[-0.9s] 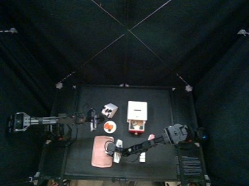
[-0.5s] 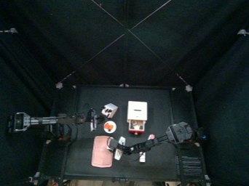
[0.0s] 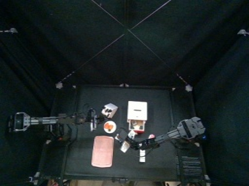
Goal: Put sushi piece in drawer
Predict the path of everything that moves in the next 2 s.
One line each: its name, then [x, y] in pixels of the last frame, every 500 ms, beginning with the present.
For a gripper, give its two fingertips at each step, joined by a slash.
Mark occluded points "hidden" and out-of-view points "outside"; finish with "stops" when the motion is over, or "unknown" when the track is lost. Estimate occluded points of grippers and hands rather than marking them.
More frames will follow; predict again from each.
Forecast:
sushi piece: [119, 138] [130, 130] [132, 129] [133, 128] [135, 127]
right gripper: [116, 139]/[119, 136] [128, 130]/[130, 127] [129, 129]/[132, 126] [131, 128]/[134, 126] [133, 127]/[136, 125]

